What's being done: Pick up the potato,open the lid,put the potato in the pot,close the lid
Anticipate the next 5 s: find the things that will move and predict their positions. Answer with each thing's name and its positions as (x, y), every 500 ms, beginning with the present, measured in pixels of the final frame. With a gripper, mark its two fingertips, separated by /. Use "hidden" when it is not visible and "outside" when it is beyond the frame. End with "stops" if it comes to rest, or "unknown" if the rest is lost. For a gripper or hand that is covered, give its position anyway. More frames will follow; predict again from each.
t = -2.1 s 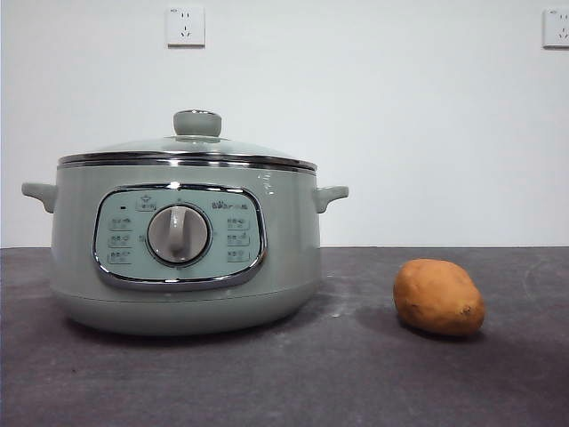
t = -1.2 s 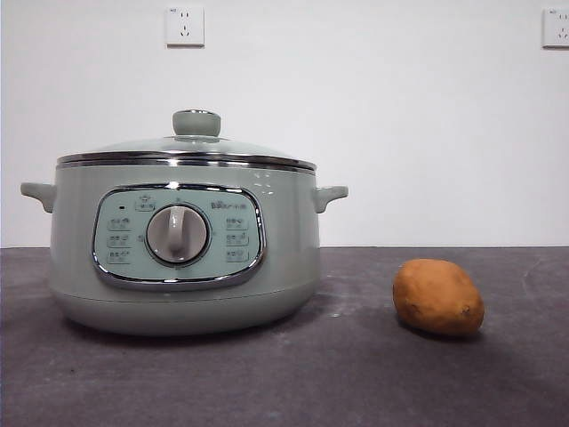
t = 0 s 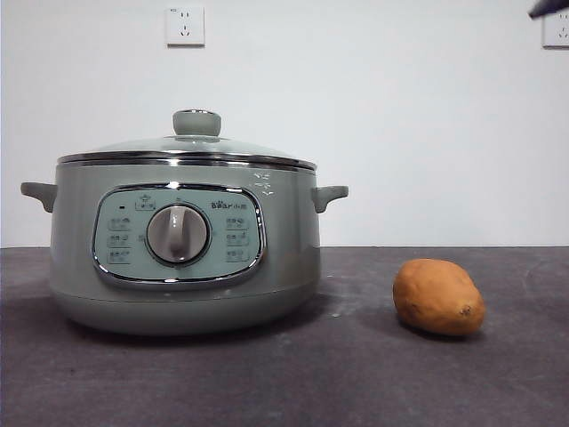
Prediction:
orange-brown potato: (438, 297) (438, 297) (438, 297) (439, 286) (502, 163) (529, 138) (520, 130) (436, 89) (305, 36) hidden hidden
glass pot lid with knob: (188, 148) (188, 148) (188, 148) (188, 148) (188, 148) (188, 148) (184, 125) (172, 41) hidden hidden hidden
left gripper: outside outside outside outside (134, 58)/(187, 22) (167, 124)/(224, 116) (172, 111)/(219, 110) (156, 18)/(201, 16) outside outside outside
right gripper: (530, 16)/(567, 76) (446, 79)/(526, 126) (379, 258)/(472, 267) (392, 290)/(476, 281) (443, 168)/(537, 158) (469, 146)/(566, 134) (461, 137)/(558, 128) (384, 85)/(475, 94) (246, 59)/(319, 85) (169, 202)/(238, 217) (149, 239)/(233, 247)

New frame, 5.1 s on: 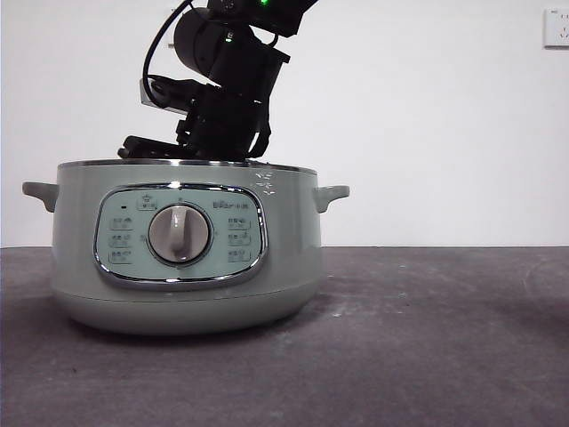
glass pot lid with knob: hidden hidden (151, 0) (158, 64) (188, 137) (196, 148) (183, 148) stops
left gripper: outside outside outside (139, 36)/(191, 34) (173, 118)/(222, 116) (182, 134)/(228, 131) (170, 134)/(218, 134) (166, 133)/(218, 127) outside outside outside
right gripper: (148, 241)/(234, 249) (237, 54)/(314, 85) outside outside outside outside outside outside outside (485, 59)/(493, 69) (496, 87)/(505, 98)

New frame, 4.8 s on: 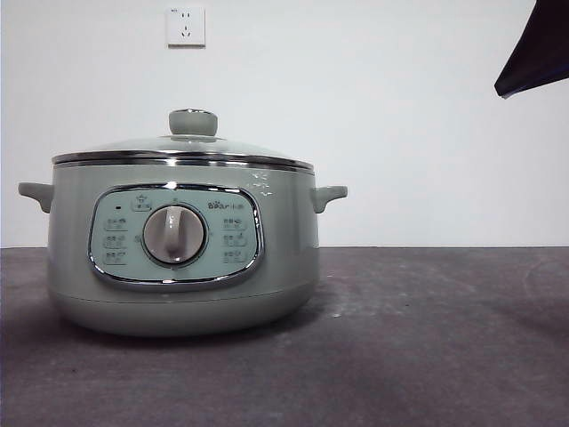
right gripper: (496, 87)/(505, 98) (496, 87)/(505, 98) (496, 87)/(505, 98) (505, 82)/(514, 93) (528, 68)/(537, 80) outside outside outside outside outside outside

